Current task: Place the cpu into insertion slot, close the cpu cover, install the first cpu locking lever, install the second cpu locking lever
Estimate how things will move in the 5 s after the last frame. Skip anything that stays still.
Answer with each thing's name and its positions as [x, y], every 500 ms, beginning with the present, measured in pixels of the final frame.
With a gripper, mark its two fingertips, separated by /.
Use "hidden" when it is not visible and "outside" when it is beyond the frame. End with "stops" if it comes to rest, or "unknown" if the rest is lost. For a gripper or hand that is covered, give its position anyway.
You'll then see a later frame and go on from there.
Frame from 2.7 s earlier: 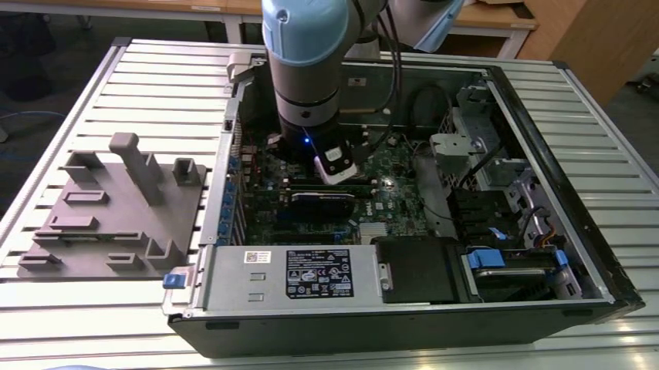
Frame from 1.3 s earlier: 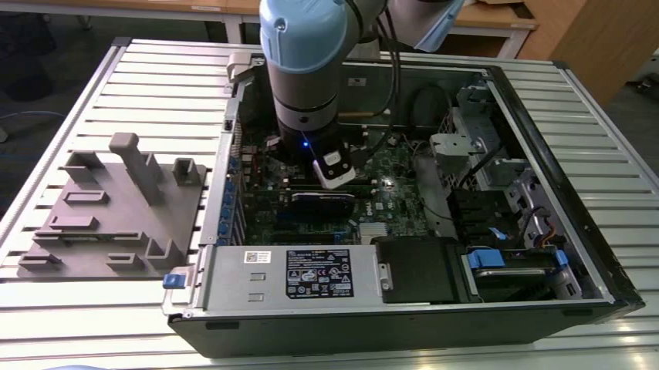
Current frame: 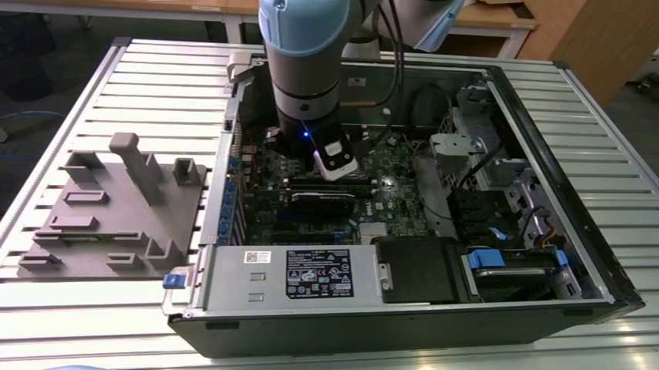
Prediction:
gripper: [310, 167]/[309, 167] [310, 167]/[309, 167] [310, 165]/[310, 165] [312, 163]/[312, 163] [315, 162]/[315, 162] [319, 161]/[319, 161] [322, 160]/[322, 160] stops

